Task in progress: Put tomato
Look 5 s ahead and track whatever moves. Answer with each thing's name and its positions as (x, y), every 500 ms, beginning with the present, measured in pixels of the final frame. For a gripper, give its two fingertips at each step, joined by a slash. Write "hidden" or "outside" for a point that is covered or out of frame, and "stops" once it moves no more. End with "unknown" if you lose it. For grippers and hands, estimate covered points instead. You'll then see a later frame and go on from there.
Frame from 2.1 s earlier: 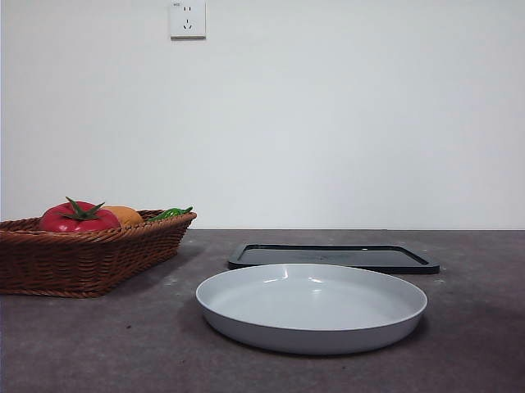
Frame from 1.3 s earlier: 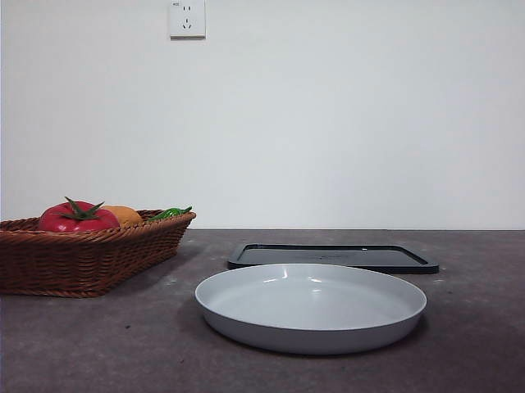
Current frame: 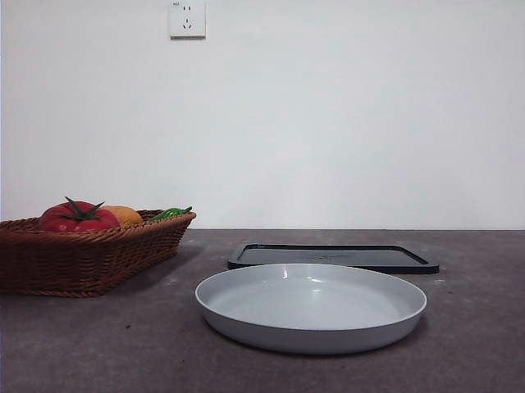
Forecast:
red tomato: (80, 237) (80, 237) (80, 237) (80, 237) (80, 237) (80, 238) (76, 240) (76, 225) (198, 114) (298, 237) (303, 269)
left gripper: outside outside outside outside (53, 201)/(107, 203) (53, 220)/(113, 228) (51, 225)/(110, 236) (53, 208)/(110, 221) (162, 105)/(229, 95) (264, 220)/(335, 223) (268, 250)/(341, 258)

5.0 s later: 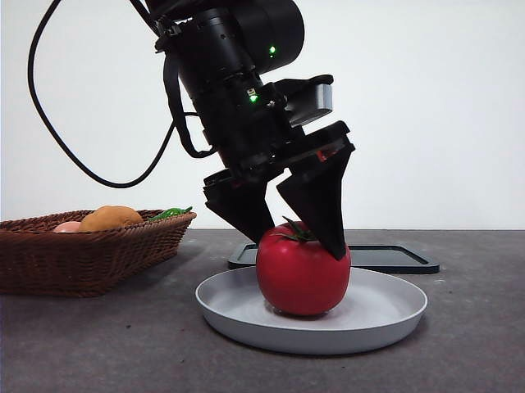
red tomato: (303, 269) (302, 269) (301, 268) (297, 269) (299, 268) (300, 268) (299, 269) (298, 269) (296, 230) (294, 160) (325, 196)
left gripper: (268, 251)/(340, 260) (270, 220)/(343, 211) (169, 72)/(235, 36) (53, 31)/(109, 0) (31, 14)/(87, 0) (36, 14)/(92, 0) stops
right gripper: outside outside outside outside outside (333, 72)/(393, 125) (276, 178)/(342, 202) (254, 242)/(333, 244) (254, 231)/(333, 224) (262, 162)/(328, 157) (302, 198)/(350, 194)

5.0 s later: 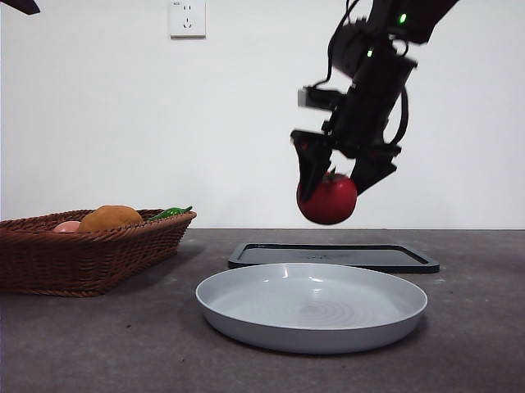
red tomato: (326, 198) (324, 233) stops
right gripper: (304, 201)/(351, 196) (300, 236)/(350, 229) (303, 192)/(358, 195) (369, 46)/(418, 53) outside outside outside outside outside outside outside

